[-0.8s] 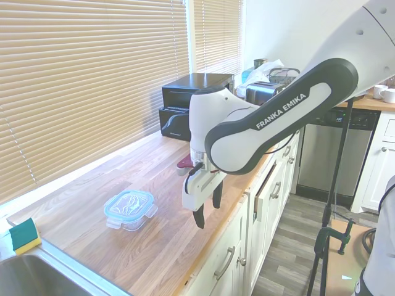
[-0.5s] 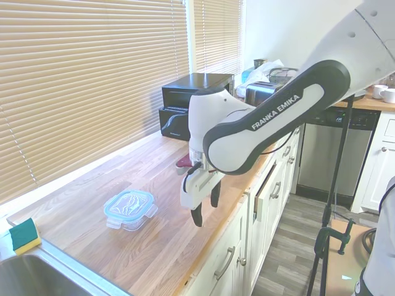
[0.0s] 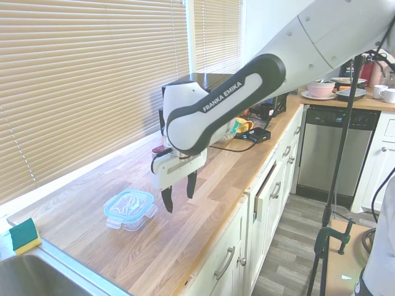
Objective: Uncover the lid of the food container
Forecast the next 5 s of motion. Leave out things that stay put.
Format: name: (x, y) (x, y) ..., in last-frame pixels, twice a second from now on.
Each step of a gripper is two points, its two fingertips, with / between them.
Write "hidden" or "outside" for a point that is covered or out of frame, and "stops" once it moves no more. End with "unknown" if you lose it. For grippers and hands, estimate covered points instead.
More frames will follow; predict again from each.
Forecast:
gripper: (191, 198)/(173, 211) (162, 198)/(142, 214) (132, 201)/(113, 225) (121, 197)/(110, 227) (119, 205)/(114, 237) (118, 207)/(113, 236) (114, 203)/(109, 230) (113, 202)/(108, 228) (119, 203)/(116, 229) (121, 204)/(118, 229) (117, 211)/(115, 225)

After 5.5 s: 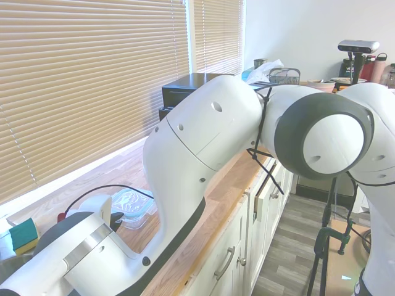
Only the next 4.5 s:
clear lid with blue rim: (130, 204) (129, 203) (127, 195) (130, 185) (137, 175) (149, 172) (157, 180) (167, 185) (171, 188) (171, 189)
gripper: (117, 216)/(117, 220) (116, 218)/(116, 218) (110, 200)/(110, 200) (112, 170)/(112, 170) (132, 152)/(132, 152) (145, 153)/(145, 153) (162, 165)/(162, 165) (182, 176)/(182, 176) (183, 175)/(183, 175) (186, 170)/(181, 174)

